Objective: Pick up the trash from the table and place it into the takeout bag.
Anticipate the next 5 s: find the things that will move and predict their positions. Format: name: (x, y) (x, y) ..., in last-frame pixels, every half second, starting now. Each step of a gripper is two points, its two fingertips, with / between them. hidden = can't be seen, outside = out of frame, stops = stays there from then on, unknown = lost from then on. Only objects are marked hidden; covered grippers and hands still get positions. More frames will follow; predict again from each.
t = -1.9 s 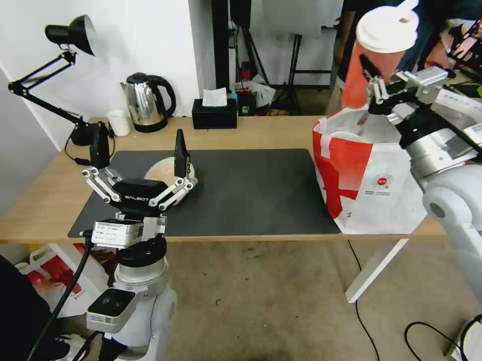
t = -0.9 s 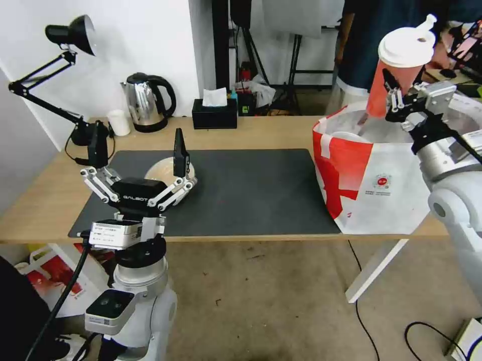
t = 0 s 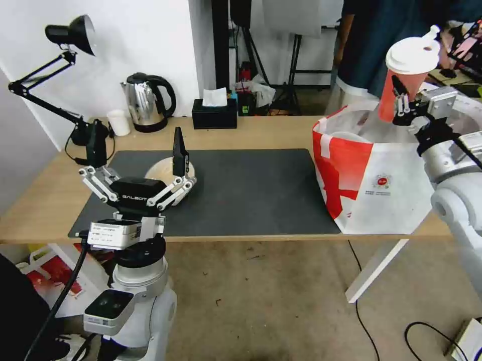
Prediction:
red paper cup with white lid: (407, 78) (407, 83) (404, 86) (399, 99) (394, 113) hidden hidden hidden hidden hidden hidden
robot's left gripper: (102, 122)/(178, 130) (99, 121)/(176, 129) (92, 119)/(171, 127) (86, 120)/(167, 128) (81, 119)/(164, 127) (83, 119)/(165, 127) (88, 116)/(168, 124) (88, 117)/(168, 125) (86, 118)/(167, 126) (84, 117)/(166, 125) (89, 119)/(169, 127)
robot's right gripper: (400, 75)/(397, 76) (401, 81)/(399, 82) (399, 84)/(398, 85) (405, 87)/(400, 89) (411, 94)/(380, 104) (400, 115)/(362, 133) (402, 112)/(364, 131) (414, 80)/(368, 101) (429, 30)/(367, 58) (481, 27)/(398, 47) outside/(414, 97)

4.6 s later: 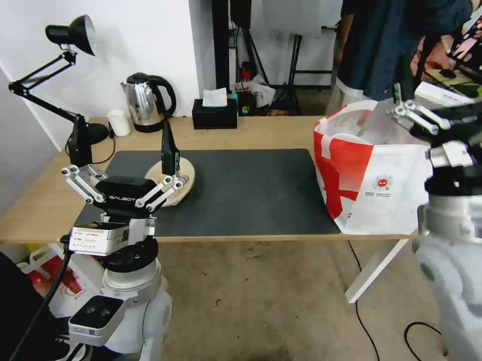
robot's left gripper: (84, 117)/(166, 125) (90, 119)/(170, 127) (92, 121)/(171, 129) (91, 120)/(169, 127) (95, 107)/(173, 138) (169, 149)/(220, 201) (200, 180)/(230, 231) (191, 155)/(224, 201) (201, 127)/(237, 169) (196, 150)/(230, 198) (199, 171)/(227, 220)
robot's right gripper: outside/(407, 53) outside/(409, 105) (481, 120)/(385, 129) (481, 116)/(384, 126) (474, 113)/(378, 125) (469, 115)/(374, 127) (461, 116)/(367, 129) (457, 118)/(365, 131) (450, 121)/(358, 135) (444, 123)/(354, 137) (439, 123)/(350, 138)

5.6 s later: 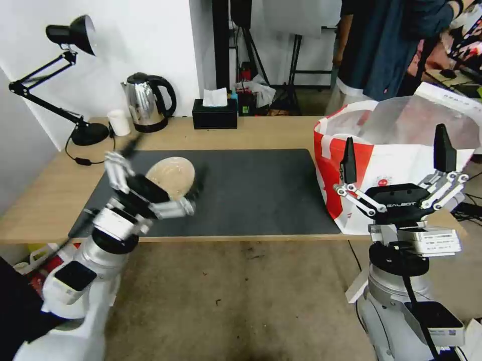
robot's left gripper: (153, 130)/(207, 170) (41, 80)/(124, 91) (60, 85)/(145, 103) (167, 138)/(218, 178) (193, 180)/(217, 216) (181, 181)/(199, 215) (176, 176)/(194, 210) (167, 169)/(185, 201) (166, 169)/(184, 200) (166, 171)/(183, 201) (167, 174)/(182, 204)
robot's right gripper: (440, 126)/(351, 139) (439, 126)/(351, 140) (441, 127)/(352, 141) (445, 127)/(355, 141) (446, 127)/(356, 140) (444, 128)/(355, 141) (445, 130)/(356, 142) stops

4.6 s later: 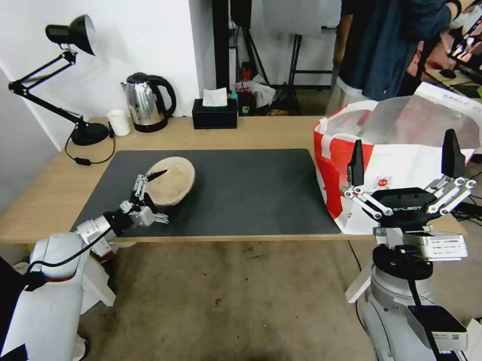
beige paper bowl: (169, 182) (169, 182) (169, 182) (168, 181) (167, 178) (165, 178) (166, 169) (178, 141) (210, 112) (256, 97) (301, 83)
robot's left gripper: (166, 171)/(182, 201) (168, 174)/(183, 204) (165, 176)/(180, 206) (160, 178)/(174, 204) (166, 186)/(171, 196) (169, 191)/(169, 192) (169, 188)/(170, 189) (174, 163)/(175, 164) (206, 126)/(206, 127) (246, 92)/(247, 93) (293, 87)/(293, 88)
robot's right gripper: (450, 131)/(360, 142) (449, 130)/(360, 141) (448, 129)/(359, 140) (441, 130)/(354, 141) (442, 131)/(354, 142) (443, 130)/(355, 141) (444, 130)/(356, 141) (447, 130)/(358, 141) (452, 135)/(361, 146) (467, 140)/(372, 150) outside/(384, 153)

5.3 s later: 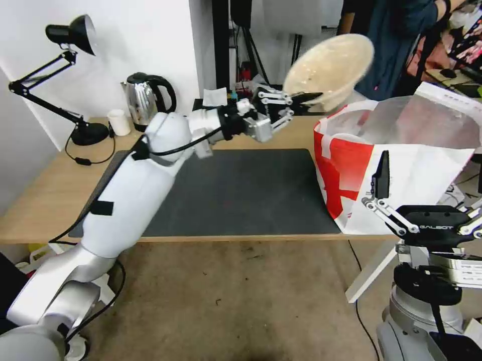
beige paper bowl: (328, 74) (364, 80) (389, 95) (394, 105) (388, 109) (368, 144) (361, 153) stops
robot's left gripper: (320, 96)/(320, 97) (355, 102)/(355, 104) (379, 117)/(379, 118) (384, 126)/(384, 127) (376, 127)/(375, 128) (378, 114)/(373, 138) (372, 100)/(364, 149) (361, 91)/(354, 141) (298, 47)/(308, 103) outside/(249, 48) (105, 42)/(168, 58)
robot's right gripper: outside/(387, 153) outside/(391, 154) outside/(392, 153) outside/(391, 152) outside/(389, 152) outside/(389, 151) outside/(390, 150) outside/(389, 150) outside/(387, 151) (480, 147)/(381, 153) (458, 145)/(368, 152)

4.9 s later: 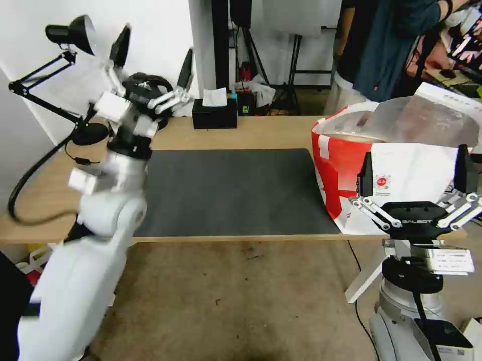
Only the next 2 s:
robot's left gripper: (130, 29)/(190, 51) (71, 84)/(140, 88) (77, 129)/(147, 131) (79, 132)/(148, 133) (84, 131)/(152, 133)
robot's right gripper: (461, 146)/(370, 154) (446, 143)/(362, 151) (434, 143)/(356, 149) (435, 144)/(356, 149) (444, 143)/(362, 149)

